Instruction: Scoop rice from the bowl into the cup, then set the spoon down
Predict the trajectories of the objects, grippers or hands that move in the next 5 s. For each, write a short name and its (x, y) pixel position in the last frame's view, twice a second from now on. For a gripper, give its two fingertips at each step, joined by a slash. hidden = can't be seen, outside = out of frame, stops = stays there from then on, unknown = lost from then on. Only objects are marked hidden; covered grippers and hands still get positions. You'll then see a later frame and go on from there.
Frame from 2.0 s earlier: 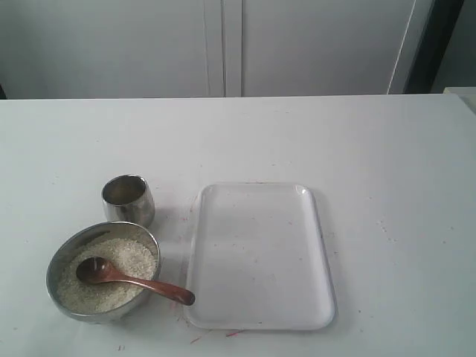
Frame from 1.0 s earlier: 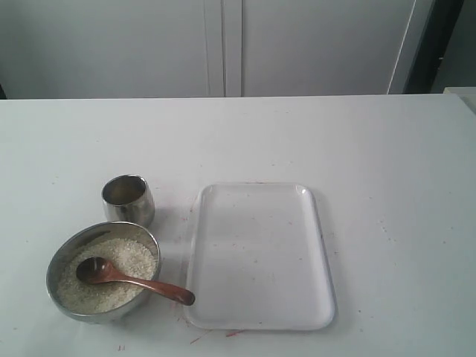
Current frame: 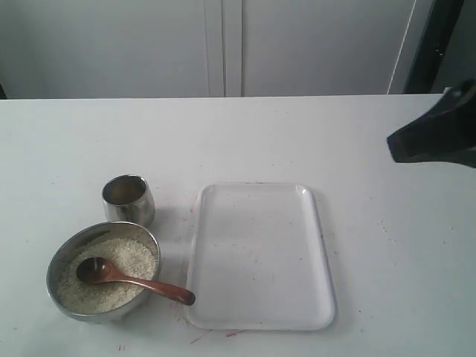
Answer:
robot's right gripper: (457, 88)/(458, 88) (316, 166)/(316, 166) (210, 182)/(210, 182) (202, 199)/(203, 198) (184, 213)/(208, 184) (178, 214)/(201, 177) (183, 230)/(203, 194) (191, 221)/(214, 190) (185, 223)/(207, 195) (188, 218)/(203, 200) (189, 216)/(201, 201)

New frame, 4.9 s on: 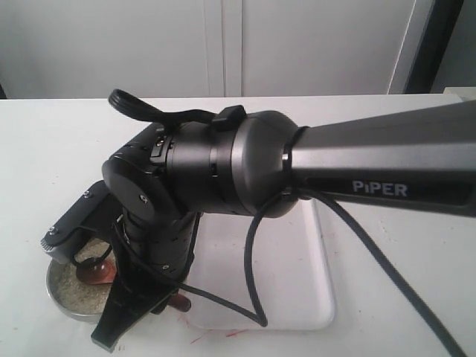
brown wooden spoon: (131, 285) (128, 286) (131, 282) (152, 265) hidden (161, 234) (155, 240) (159, 248) (153, 269) hidden (136, 286)
robot's right gripper: (188, 217)/(202, 201) (189, 212)/(198, 202) (190, 205)/(199, 195) (219, 184)/(228, 172) (220, 170)/(226, 154) (230, 170)/(230, 155) (219, 175)/(218, 161) (221, 185)/(221, 171) (216, 202)/(217, 188) (203, 211)/(207, 197) (193, 207)/(201, 195)

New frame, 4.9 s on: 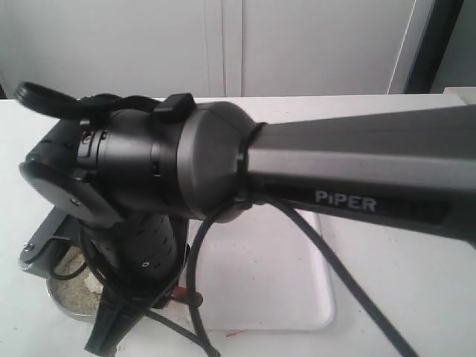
brown wooden spoon: (140, 286) (123, 284) (145, 296) (160, 288) (164, 208) (165, 167) (155, 175) (159, 180) (165, 181) (163, 182) (161, 183)
robot's right gripper: (202, 213)/(210, 200) (188, 208)/(197, 196) (199, 225)/(209, 214) (208, 219)/(218, 208) (227, 160)/(238, 151) (237, 100)/(247, 91) (225, 120)/(234, 112) (223, 120)/(231, 110) (227, 122)/(234, 111) (231, 126)/(237, 114) (228, 117)/(233, 104)

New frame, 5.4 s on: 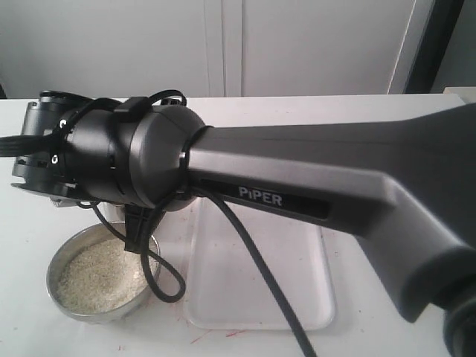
brown wooden spoon: hidden hidden hidden hidden hidden hidden hidden hidden hidden (190, 162) (264, 119)
robot's right gripper: (225, 117)/(230, 105) (226, 113)/(231, 100) (225, 112)/(228, 100) (225, 113)/(228, 100) (223, 111)/(228, 99) (236, 119)/(240, 106) (227, 117)/(230, 103) (227, 115)/(230, 102) (239, 137)/(246, 126) (251, 101)/(264, 94) (352, 69)/(370, 64)

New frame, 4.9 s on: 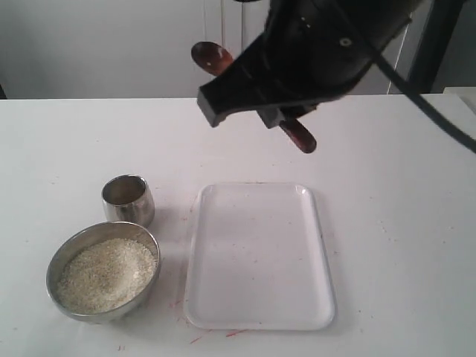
brown wooden spoon: (252, 97) (312, 207) (273, 241) (260, 245) (260, 235) (258, 236) (257, 239) (255, 242) stops
robot's right gripper: (332, 50)/(349, 44) (356, 158)/(374, 160) (296, 192)/(310, 193) (291, 195)/(304, 197) (287, 186)/(299, 186) (291, 194)/(304, 194) (282, 194)/(294, 195) (283, 192)/(295, 192) (279, 190)/(297, 191) (310, 124)/(333, 122) (366, 146)/(389, 132)

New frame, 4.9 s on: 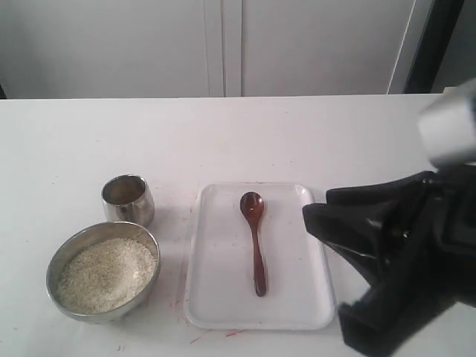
robot's right gripper: (359, 141)/(382, 130) (397, 135)/(418, 120) (406, 142)/(428, 127) outside outside outside outside outside outside outside outside

